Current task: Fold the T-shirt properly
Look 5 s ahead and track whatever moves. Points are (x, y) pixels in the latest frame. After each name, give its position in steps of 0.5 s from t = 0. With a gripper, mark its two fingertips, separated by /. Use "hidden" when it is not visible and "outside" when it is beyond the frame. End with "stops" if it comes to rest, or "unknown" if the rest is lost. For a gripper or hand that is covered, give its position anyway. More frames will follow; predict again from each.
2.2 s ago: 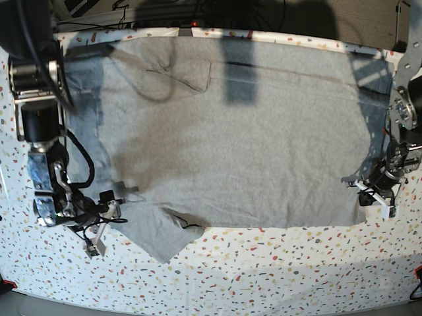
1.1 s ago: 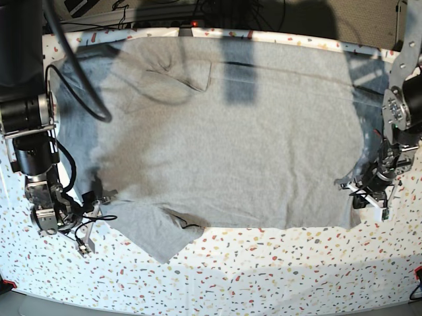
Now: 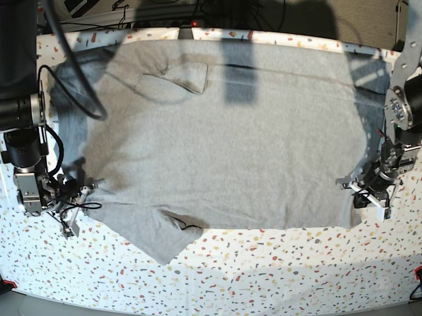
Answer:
grey T-shirt: (213, 139) (218, 142) (221, 142) (222, 132) (225, 130) (226, 130) (226, 129) (226, 123) (228, 111) (228, 107) (228, 107)
robot's left gripper: (356, 204)/(355, 204) (365, 216)/(364, 216) (378, 209)/(378, 209) (383, 190)/(382, 191) (387, 203)/(387, 203) (390, 217)/(389, 217) (389, 196)/(388, 196) (402, 187)/(401, 188) (408, 160)/(407, 160) (406, 145)/(405, 145) (419, 143)/(403, 142)
robot's right gripper: (88, 202)/(87, 202) (95, 213)/(94, 213) (91, 188)/(90, 188) (82, 178)/(81, 179) (80, 171)/(79, 172) (84, 171)/(83, 171) (83, 171)/(82, 172) (71, 174)/(70, 174) (57, 144)/(56, 144) (77, 123)/(70, 126) (82, 154)/(64, 161)

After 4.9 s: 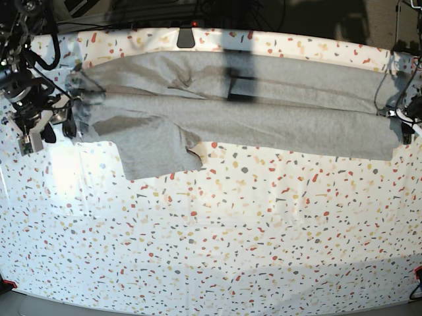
robot's right gripper: (77, 139)/(60, 146) (119, 180)/(103, 187) (131, 182)/(117, 187) (141, 178)/(127, 183) (141, 170)/(128, 174) (134, 183)/(132, 184) (131, 222)/(130, 223) (164, 193)/(163, 193) (196, 123)/(195, 125) (208, 96)/(207, 97) (222, 87)/(214, 99)

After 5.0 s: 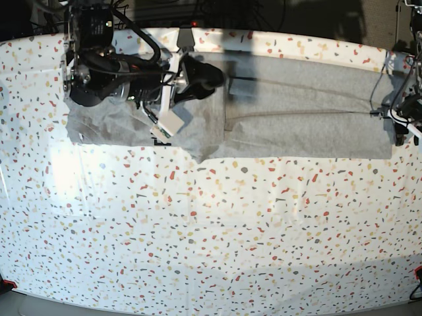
grey T-shirt: (228, 105) (228, 105) (229, 105) (229, 105) (252, 107) (266, 108) (246, 108) (238, 108) (235, 109) stops
robot's left gripper: (413, 142)/(397, 142) (405, 142)/(390, 141) (397, 119)/(384, 118) (381, 115)/(378, 114) (405, 121)/(403, 122) (417, 125)/(415, 125) (348, 124)/(345, 123) (286, 121)/(283, 120) (286, 132)/(269, 128) (338, 140)/(320, 137) (339, 141)/(321, 137)
robot's right gripper: (222, 87)/(214, 99) (195, 111)/(185, 121) (184, 117)/(174, 126) (184, 117)/(174, 126) (183, 124)/(173, 133) (186, 124)/(175, 133) (186, 124)/(175, 133) (186, 124)/(175, 133) (186, 124)/(175, 133) (145, 123)/(135, 131) (119, 128)/(110, 132)

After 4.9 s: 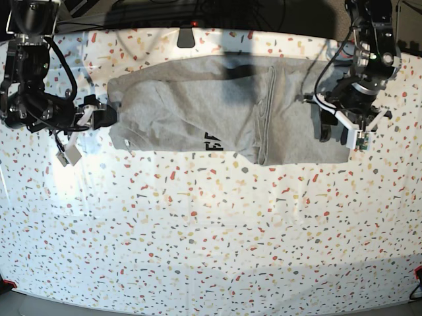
grey T-shirt: (235, 109) (235, 109) (236, 109) (235, 112) (253, 115) (264, 116) (262, 114) (266, 111) (274, 105) stops
robot's left gripper: (339, 141)/(321, 138) (339, 141)/(321, 137) (344, 139)/(326, 135) (344, 122)/(328, 118) (332, 117)/(316, 112) (319, 113)/(304, 107) (288, 109)/(273, 102) (350, 111)/(333, 105) (362, 102)/(346, 97) (362, 101)/(346, 97) (365, 104)/(349, 100)
robot's right gripper: (117, 125)/(108, 130) (143, 119)/(135, 123) (138, 124)/(136, 125) (120, 139)/(118, 140) (210, 144)/(208, 146) (299, 153)/(297, 156) (330, 135)/(328, 138) (337, 132)/(335, 135) (364, 97)/(362, 100) (363, 106)/(359, 114) (373, 120)/(364, 140)

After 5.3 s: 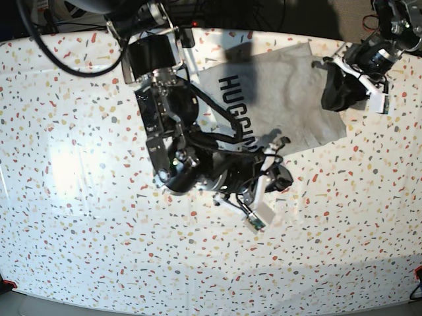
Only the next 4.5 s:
grey T-shirt: (272, 105) (270, 107) (269, 118) (268, 132) (275, 136) (282, 140) stops
robot's left gripper: (332, 105)/(328, 104) (304, 77)/(303, 77) (305, 88)/(305, 88) (306, 151)/(306, 151) (304, 177)/(304, 177) (315, 177)/(315, 177) (360, 137)/(360, 137) (366, 60)/(366, 60) outside outside
robot's right gripper: (308, 184)/(307, 184) (275, 167)/(275, 167) (237, 157)/(237, 157) (240, 115)/(239, 116) (269, 105)/(269, 106) (244, 132)/(244, 133) (157, 139)/(157, 139) (90, 70)/(89, 70) (98, 6)/(98, 6) outside

